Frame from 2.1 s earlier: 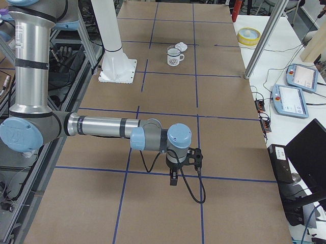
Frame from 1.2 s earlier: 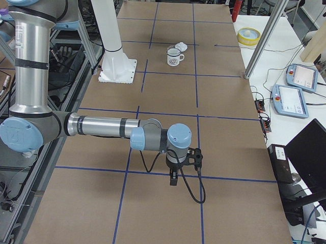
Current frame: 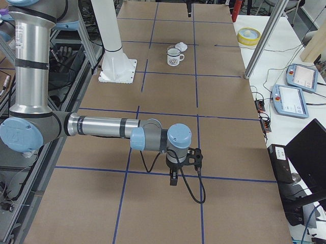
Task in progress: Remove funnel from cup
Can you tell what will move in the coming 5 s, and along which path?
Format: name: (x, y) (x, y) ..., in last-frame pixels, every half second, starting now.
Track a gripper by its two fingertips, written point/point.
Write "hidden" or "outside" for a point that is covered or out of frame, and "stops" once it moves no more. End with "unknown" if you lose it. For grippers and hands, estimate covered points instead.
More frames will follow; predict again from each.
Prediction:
clear funnel: (173, 51) (173, 51) (173, 51) (173, 51) (173, 51) (173, 51) (173, 50) (172, 45) (174, 40) (184, 35) (194, 34)
robot's left gripper: (188, 14)/(188, 19) (181, 32)/(182, 37) (177, 42)/(177, 48) (175, 47)/(175, 54) (172, 52)/(172, 58) (172, 56)/(172, 58) (172, 57)/(172, 58) (171, 55)/(171, 55) (172, 41)/(172, 41) (184, 27)/(184, 28) (200, 35)/(201, 36)

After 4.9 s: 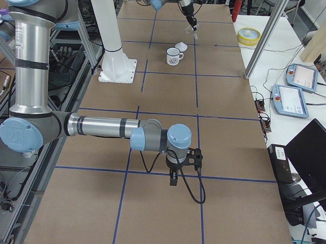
clear funnel: (192, 32) (199, 39) (207, 46) (207, 47) stops
robot's left gripper: (196, 33)/(197, 33) (208, 40)/(208, 40) (210, 45)/(210, 44) (210, 46)/(210, 45) (209, 46)/(210, 46) (206, 47)/(210, 46) (202, 44)/(209, 41) (191, 39)/(196, 40) (186, 39)/(188, 43) (183, 38)/(184, 43) (182, 39)/(181, 44)

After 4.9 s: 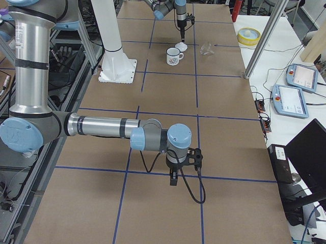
white lid with knob: (181, 47) (181, 47) (181, 47) (181, 47) (181, 47) (181, 47) (181, 47) (181, 46) (180, 40) (180, 34) (180, 33)
robot's left gripper: (182, 38)/(182, 44) (182, 40)/(182, 46) (182, 41)/(182, 47) (182, 42)/(182, 47) (181, 42)/(181, 47) (180, 43)/(180, 47) (180, 43)/(180, 47) (180, 44)/(180, 47) (179, 41)/(179, 44) (180, 28)/(180, 31) (178, 33)/(179, 36)

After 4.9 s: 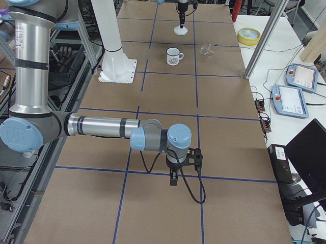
white lid with knob: (181, 30) (179, 40) (178, 47) (176, 48) (175, 49) (174, 49) stops
robot's left gripper: (179, 30)/(180, 32) (178, 41)/(179, 43) (176, 45)/(177, 47) (174, 46)/(175, 49) (173, 46)/(174, 49) (173, 46)/(173, 49) (172, 46)/(173, 49) (172, 47)/(173, 50) (171, 45)/(173, 50) stops

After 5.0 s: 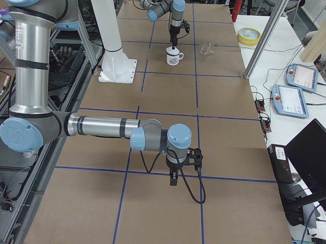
robot's left gripper: (170, 44)/(172, 51) (168, 46)/(170, 53) (167, 46)/(169, 53) (167, 47)/(168, 54) (166, 47)/(168, 54) (173, 36)/(176, 42) (188, 19)/(190, 24) (199, 3)/(198, 8) outside outside outside

